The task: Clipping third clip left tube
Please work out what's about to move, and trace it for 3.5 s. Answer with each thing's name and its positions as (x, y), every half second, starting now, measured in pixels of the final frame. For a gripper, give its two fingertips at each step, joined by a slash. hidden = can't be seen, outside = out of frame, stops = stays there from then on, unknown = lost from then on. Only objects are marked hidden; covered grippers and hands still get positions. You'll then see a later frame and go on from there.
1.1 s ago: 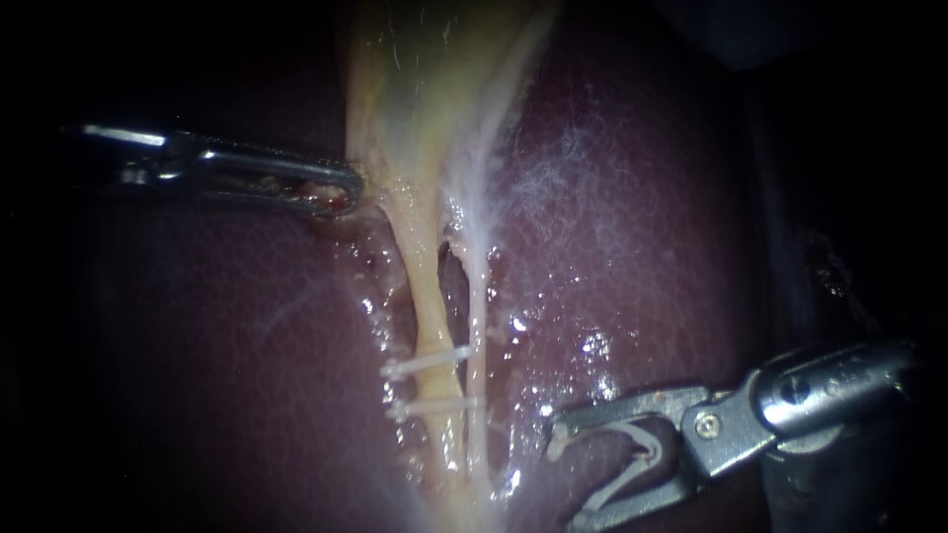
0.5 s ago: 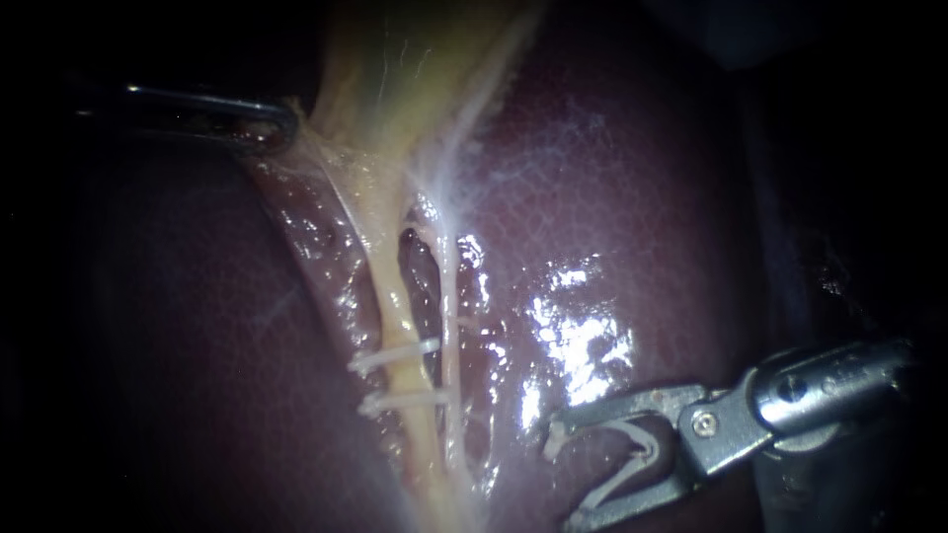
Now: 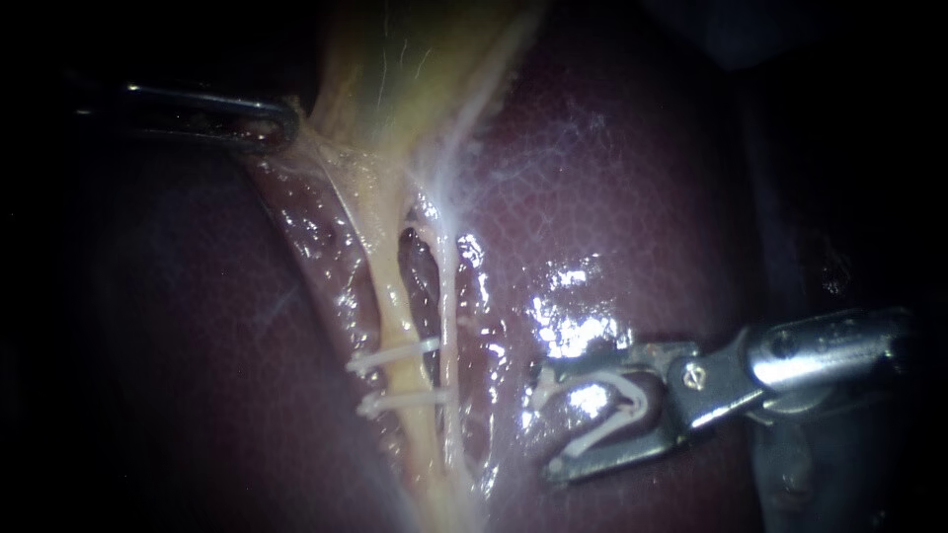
white surgical clip: (595, 410) (538, 339) (489, 313) (445, 317) (407, 307) (383, 277) (389, 259) (391, 264)
right gripper: (539, 370)/(547, 475) (484, 306)/(486, 401) (439, 285)/(436, 371) (400, 293)/(393, 369) (361, 286)/(354, 351) (331, 259)/(326, 311) (332, 249)/(328, 288) (332, 266)/(329, 283)

